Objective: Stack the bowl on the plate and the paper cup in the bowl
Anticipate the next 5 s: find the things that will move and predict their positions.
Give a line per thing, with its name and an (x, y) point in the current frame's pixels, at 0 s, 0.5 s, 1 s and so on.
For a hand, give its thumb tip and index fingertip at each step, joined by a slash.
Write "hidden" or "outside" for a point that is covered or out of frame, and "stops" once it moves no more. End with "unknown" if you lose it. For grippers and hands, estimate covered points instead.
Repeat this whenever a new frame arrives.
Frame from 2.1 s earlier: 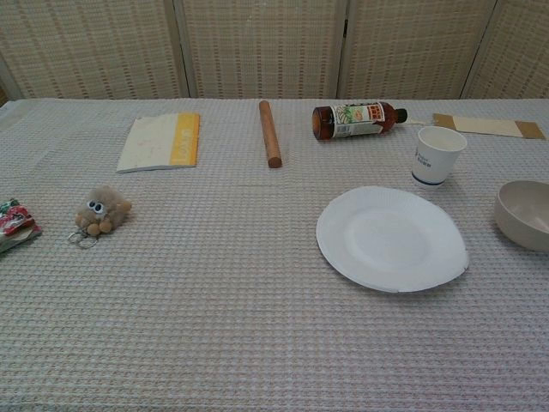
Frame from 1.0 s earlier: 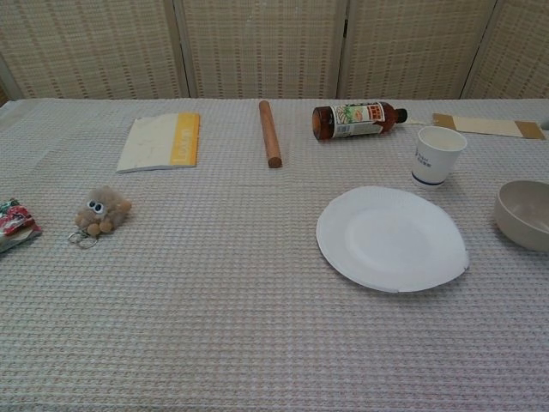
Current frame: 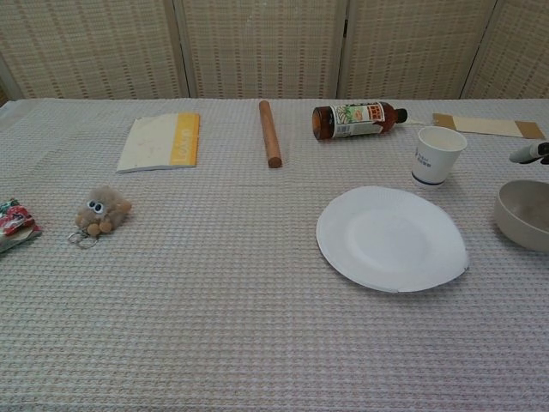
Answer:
beige bowl: (542, 215) (542, 215) (542, 215) (535, 209) (472, 180) (397, 205) (389, 214) (394, 219) stops
five-fingered robot hand: (547, 234)/(510, 159) (547, 243)/(498, 166) (542, 245)/(491, 170) (534, 232)/(485, 152) (468, 203)/(419, 123) (395, 231)/(344, 153) (385, 240)/(335, 163) (389, 245)/(338, 170) (396, 247)/(343, 172) (412, 227)/(356, 151) (435, 176)/(385, 100)

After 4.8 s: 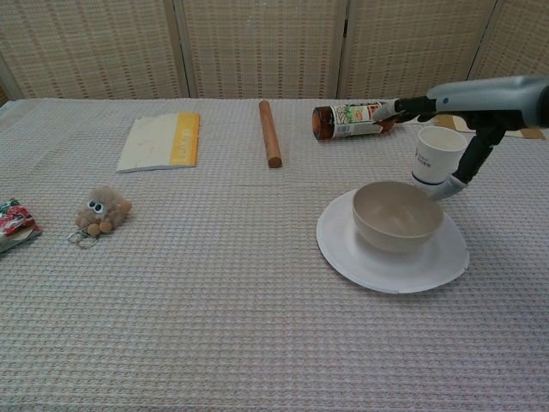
white paper cup: (437, 157) (437, 157) (437, 157) (437, 157) (437, 157) (436, 155) (423, 129) (419, 138) (419, 173) (403, 192) (394, 202)
five-fingered robot hand: (428, 198)/(372, 118) (446, 143)/(403, 75) (456, 156)/(416, 100) (453, 163)/(419, 110) (443, 163)/(419, 129) (439, 157)/(425, 130) (431, 129)/(411, 97) (432, 139)/(403, 103) (432, 175)/(401, 140) (416, 194)/(385, 161) (414, 200)/(369, 161)

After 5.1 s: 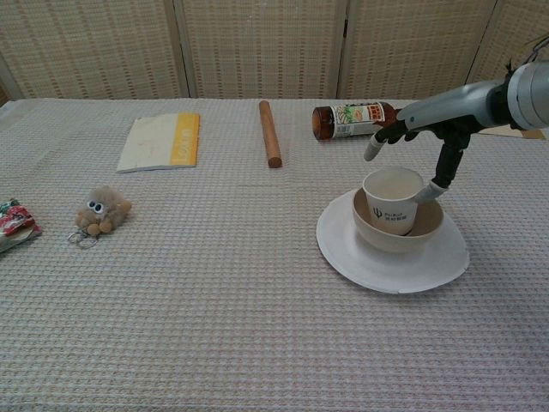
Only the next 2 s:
five-fingered robot hand: (414, 201)/(366, 160) (438, 165)/(376, 103) (508, 118)/(443, 34) outside outside

